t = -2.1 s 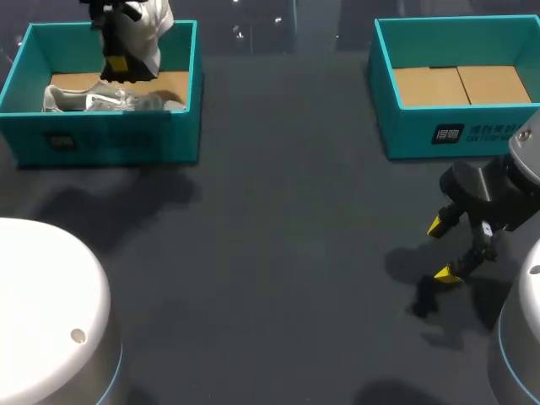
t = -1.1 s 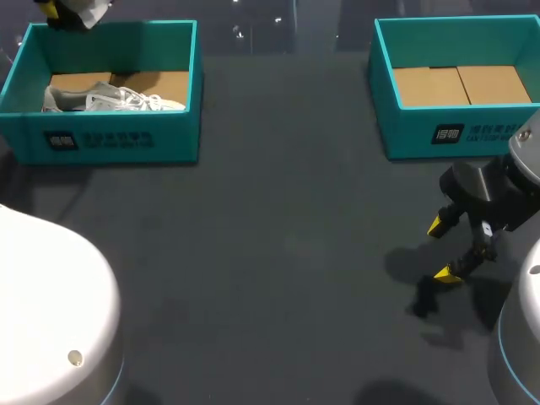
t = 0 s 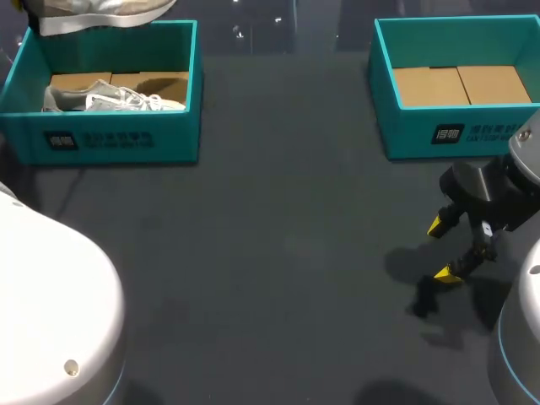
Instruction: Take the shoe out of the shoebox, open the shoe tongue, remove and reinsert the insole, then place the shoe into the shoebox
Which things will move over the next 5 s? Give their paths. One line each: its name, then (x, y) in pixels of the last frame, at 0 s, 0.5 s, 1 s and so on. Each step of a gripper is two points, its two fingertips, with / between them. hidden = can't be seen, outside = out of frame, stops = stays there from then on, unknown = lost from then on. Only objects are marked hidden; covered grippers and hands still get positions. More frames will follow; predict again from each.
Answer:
beige sneaker: (102, 5) (102, 8) (105, 23) (101, 30) (107, 46) (114, 53) (120, 59) (122, 65) (122, 69) stops
robot's left gripper: (28, 8)/(19, 8) (26, 2)/(17, 1) (39, 26)/(31, 25) (37, 33)/(29, 32) (45, 51)/(37, 50) (56, 58)/(48, 57) (60, 61)/(52, 60) (64, 66)/(57, 65) (66, 74)/(58, 72) (71, 79)/(57, 76) (80, 71)/(47, 67)

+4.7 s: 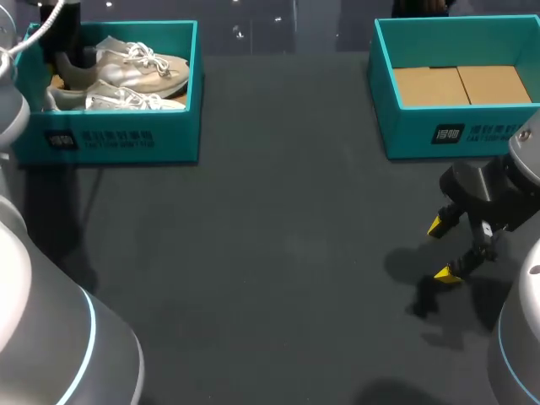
white sneaker with navy logo: (114, 113) (114, 113) (114, 113) (114, 113) (114, 113) (114, 113) (114, 113) (114, 113) (114, 113) (113, 111) (106, 99)
robot's left gripper: (73, 78)/(55, 75) (83, 64)/(46, 60) (63, 44)/(23, 40) (54, 48)/(11, 41) (48, 64)/(3, 61) (60, 86)/(16, 83) (63, 101)/(25, 99) (64, 114)/(30, 111) (64, 118)/(36, 115) (51, 119)/(44, 118) (40, 112)/(34, 111)

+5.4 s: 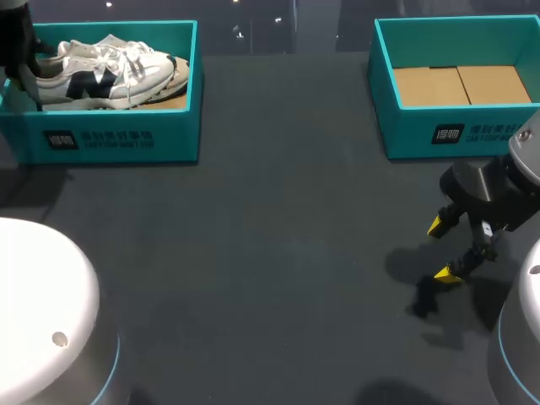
white sneaker with navy logo: (97, 78) (78, 36) (75, 10) (95, 35) (116, 61) (135, 80) (163, 105) (227, 158) (276, 211) (294, 248) (301, 263)
robot's left gripper: (29, 89)/(23, 89) (4, 43)/outside outside (9, 34)/(1, 33) (28, 69)/(19, 67) (54, 104)/(44, 103) (55, 102)/(46, 100) (134, 165)/(125, 164) (184, 207)/(176, 205) (201, 240)/(193, 238) (213, 257)/(205, 255)

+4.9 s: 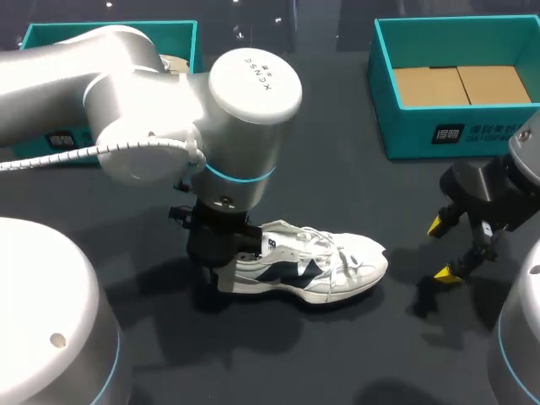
white sneaker with navy logo: (300, 263) (307, 264) (311, 265) stops
robot's left gripper: (209, 256)/(202, 254) (224, 258)/(217, 257) (230, 261)/(223, 260) (249, 264)/(218, 257) (258, 241)/(207, 245) (219, 222)/(167, 242) (197, 211)/(152, 244) (186, 219)/(159, 262) (178, 225)/(161, 270) (168, 244)/(155, 286) (168, 249)/(157, 288)

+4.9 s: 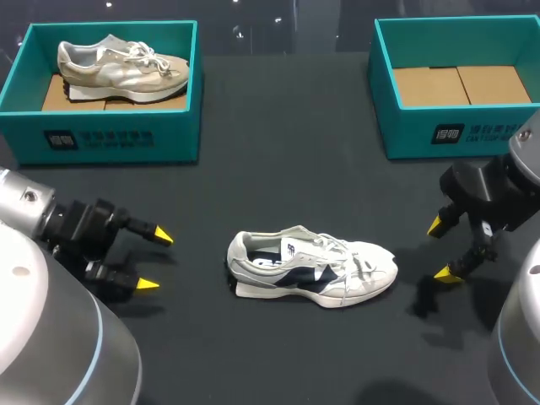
robot's left gripper: (169, 248)/(157, 288) (171, 250)/(162, 290) (189, 249)/(181, 287) (207, 246)/(202, 285) (223, 249)/(220, 287) (235, 250)/(231, 288) (246, 251)/(244, 288) (258, 252)/(256, 289) (268, 252)/(266, 289) stops

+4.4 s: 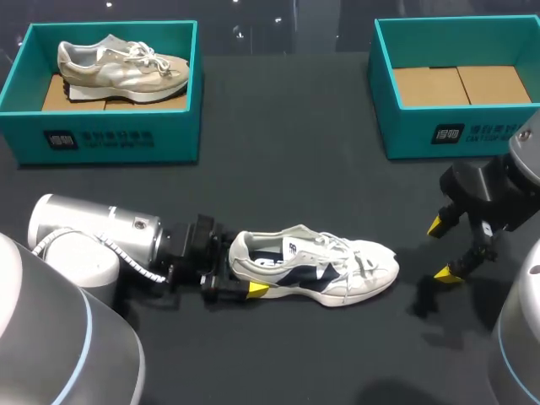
robot's right gripper: (439, 282)/(433, 242) (439, 282)/(433, 242) (437, 278)/(432, 238) (383, 263)/(402, 229) (322, 251)/(367, 231) (306, 244)/(358, 232) (274, 243)/(328, 235) (264, 251)/(316, 241) (282, 240)/(331, 230) (278, 250)/(326, 238) (273, 259)/(317, 242)

